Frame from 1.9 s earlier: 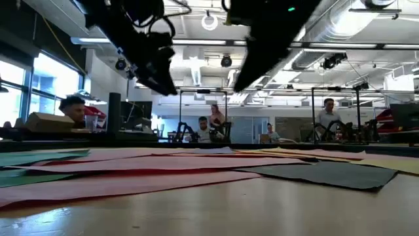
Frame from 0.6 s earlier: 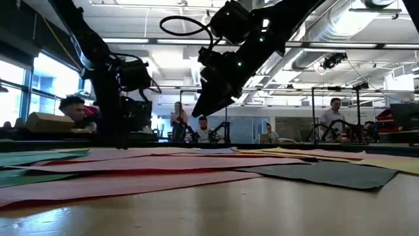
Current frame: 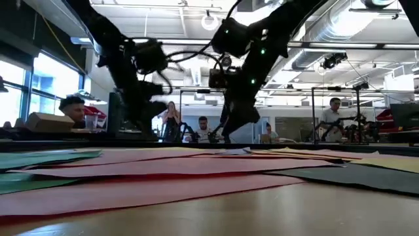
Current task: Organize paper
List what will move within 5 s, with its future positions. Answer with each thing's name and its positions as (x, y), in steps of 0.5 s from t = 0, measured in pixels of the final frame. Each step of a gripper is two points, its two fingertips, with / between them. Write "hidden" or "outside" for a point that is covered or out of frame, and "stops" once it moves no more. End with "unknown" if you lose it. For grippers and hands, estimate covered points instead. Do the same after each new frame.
yellow paper sheet: (175, 149) (180, 148) (182, 148) (182, 148) (187, 146) (217, 140) (272, 135) (327, 131) (361, 133) (363, 146) (365, 159)
golden yellow paper sheet: (291, 152) (285, 152) stops
dark gray paper sheet: (363, 176) (354, 175) stops
pink-red paper sheet: (131, 155) (134, 154) (138, 153) (139, 153) (141, 150) (144, 147) (142, 150) (139, 153) stops
left gripper: (147, 136)/(153, 136) (127, 149)/(134, 149) (127, 148)/(134, 148) (128, 148)/(135, 148) (135, 134)/(142, 134) (145, 109)/(151, 108) (148, 100)/(154, 97) (150, 90)/(156, 87) (151, 86)/(157, 83) (149, 91)/(155, 88) (148, 96)/(154, 94)
right gripper: (213, 136)/(229, 143) (209, 138)/(216, 150) (195, 129)/(202, 145) (195, 132)/(204, 144) (206, 137)/(215, 139) (239, 126)/(244, 126) (296, 115)/(301, 116) (352, 105)/(357, 106) (378, 102)/(387, 105) (357, 112)/(375, 120) (336, 122)/(363, 134)

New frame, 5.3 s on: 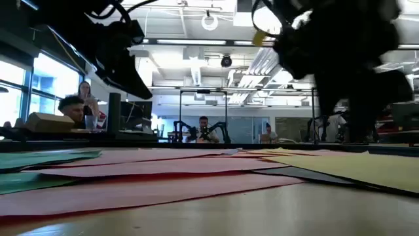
yellow paper sheet: (367, 167) (367, 167) (367, 167) (367, 167) (372, 165) (390, 166) (400, 167) (395, 166) (391, 163) stops
dark gray paper sheet: (354, 176) (354, 176) (354, 176) (354, 176) (354, 177) (352, 177) (349, 176) (352, 174) (356, 173) (357, 172) (363, 169)
large pink-red paper sheet: (131, 190) (131, 190) (131, 190) (131, 190) (132, 191) (140, 194) (145, 195) (152, 195) (162, 195) (168, 195) (175, 195)
pink-red paper sheet: (177, 165) (177, 165) (177, 165) (177, 165) (177, 165) (177, 166) (177, 167) (179, 167) (184, 166) (186, 166) (190, 166)
red paper sheet: (337, 154) (337, 154) (337, 154) (337, 154) (337, 154) (337, 154) (337, 154) (336, 154) (332, 154) (331, 154) (327, 154)
green paper sheet: (25, 182) (25, 182) (25, 182) (25, 182) (25, 182) (25, 182) (25, 183) (27, 183) (32, 184) (34, 184) (41, 184)
left gripper: (147, 100)/(153, 97) (170, 124)/(176, 120) (172, 157)/(177, 153) stops
right gripper: (324, 128)/(355, 143) (325, 146)/(334, 147) (304, 151)/(310, 150) (274, 151)/(280, 151) (296, 159)/(302, 160) (331, 156)/(338, 156) outside (414, 177)/(418, 178) (405, 167)/(412, 168) (405, 166)/(412, 167) (400, 168)/(409, 170)

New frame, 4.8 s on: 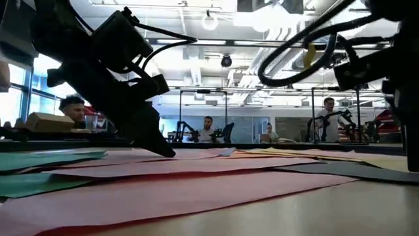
large pink-red paper sheet: (168, 195) (176, 194) (178, 194) (178, 194) (176, 194) (174, 195) (173, 195) stops
left gripper: (172, 158)/(176, 154) (172, 158)/(176, 154) (172, 158)/(176, 154) (172, 158)/(177, 154) (172, 158)/(177, 154) (172, 158)/(177, 154) (173, 152)/(178, 148) (175, 145)/(179, 141) (173, 146)/(177, 142) stops
right gripper: (410, 172)/(417, 172) (396, 158)/(412, 160) (390, 142)/(416, 144) (375, 153)/(401, 148) (363, 152)/(388, 148) (351, 151)/(374, 149) (343, 150)/(365, 148) (335, 150)/(357, 148) (344, 157)/(363, 154) (351, 159)/(366, 153) (347, 160)/(364, 154)

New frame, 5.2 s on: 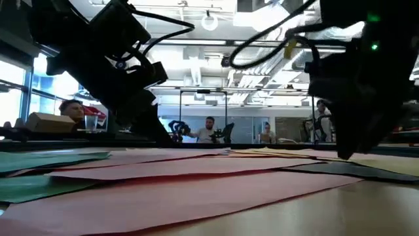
yellow paper sheet: (392, 165) (394, 163) (392, 163) (382, 163) (373, 164) (373, 164) (373, 164) (373, 164) (373, 164) (371, 163) (369, 163)
left gripper: (170, 146)/(174, 143) (170, 146)/(174, 143) (168, 146)/(172, 143) (171, 144)/(175, 140) (190, 127)/(194, 122) (196, 119)/(202, 113) (196, 121)/(202, 115) (194, 122)/(200, 116) (194, 123)/(199, 118) stops
right gripper: (344, 160)/(362, 154) (353, 161)/(367, 153) outside outside outside outside outside outside outside outside outside

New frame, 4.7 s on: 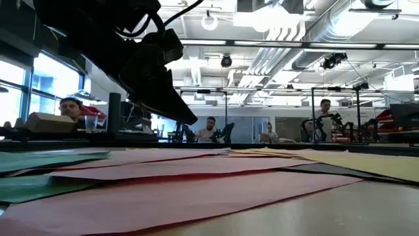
yellow paper sheet: (371, 163) (369, 163) (369, 163) (383, 161) (386, 162) (396, 164) stops
dark gray paper sheet: (354, 170) (354, 170) (354, 170) (354, 170) (354, 170) (354, 170) (354, 170) (354, 170) (354, 170) (342, 169) (331, 168)
large pink-red paper sheet: (170, 195) (170, 195) (170, 195) (170, 195) (170, 195) (170, 195) (170, 195) (170, 195) (170, 195) (166, 194) (162, 192)
pink-red paper sheet: (186, 167) (186, 167) (186, 167) (186, 167) (186, 167) (186, 167) (186, 167) (186, 167) (186, 167) (181, 166) (176, 164)
green paper sheet: (35, 187) (35, 187) (35, 187) (35, 187) (35, 187) (35, 187) (35, 187) (35, 187) (35, 187) (40, 184) (44, 182)
left gripper: (192, 125)/(198, 119) (192, 125)/(198, 119) (191, 126)/(197, 120) (189, 124)/(195, 118) (189, 125)/(194, 119) (186, 127)/(192, 122) (188, 123)/(193, 118) (200, 112)/(205, 107) (213, 126)/(218, 122) (214, 138)/(219, 130) (215, 150)/(221, 139)
right gripper: outside outside outside outside outside outside outside (338, 122)/(357, 121) (286, 128)/(301, 126) (286, 140)/(299, 138) (285, 151)/(297, 150)

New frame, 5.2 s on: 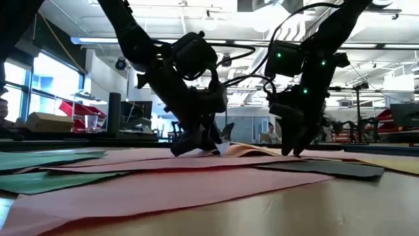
golden yellow paper sheet: (270, 151) (270, 151) (270, 151) (266, 140) (251, 131) (218, 126) (186, 114) (163, 94) (140, 68) (131, 49) (192, 63)
dark gray paper sheet: (326, 168) (326, 168) (326, 168) (324, 168) (323, 168) (323, 168) (310, 165) (301, 163) (296, 162) (288, 162) (288, 162)
large pink-red paper sheet: (160, 191) (160, 191) (160, 191) (158, 191) (157, 191) (157, 191) (141, 189) (130, 187) (127, 186) (123, 185) (123, 185)
pink-red paper sheet: (174, 163) (173, 163) (173, 163) (170, 163) (168, 163) (168, 163) (154, 162) (145, 162) (142, 162) (137, 161) (137, 161)
pink-red paper sheet: (134, 155) (134, 155) (134, 155) (133, 155) (132, 155) (132, 155) (124, 154) (118, 154) stops
red paper sheet: (327, 154) (327, 154) (327, 154) (321, 152) (310, 151) (286, 150) (255, 147) (243, 144) (244, 147) (244, 152) (244, 152)
green paper sheet: (46, 181) (46, 181) (46, 181) (44, 181) (43, 181) (43, 181) (35, 180) (29, 179) stops
teal green paper sheet: (41, 159) (41, 159) (41, 159) (40, 159) (40, 159) (40, 159) (36, 158) (33, 157) stops
left gripper: (215, 155)/(221, 142) (225, 147)/(230, 143) (228, 148)/(232, 141) (217, 127)/(220, 123) (201, 110)/(205, 108) (174, 101)/(178, 98) (146, 81)/(150, 79) (127, 53)/(131, 50) outside outside outside
right gripper: (285, 156)/(296, 155) (285, 156)/(296, 155) (285, 156)/(296, 155) (280, 137)/(291, 138) (274, 125)/(284, 128) (268, 139)/(279, 142) (252, 148)/(261, 149) (247, 136)/(256, 137) (248, 127)/(257, 128) (253, 115)/(262, 117) (304, 81)/(311, 86)

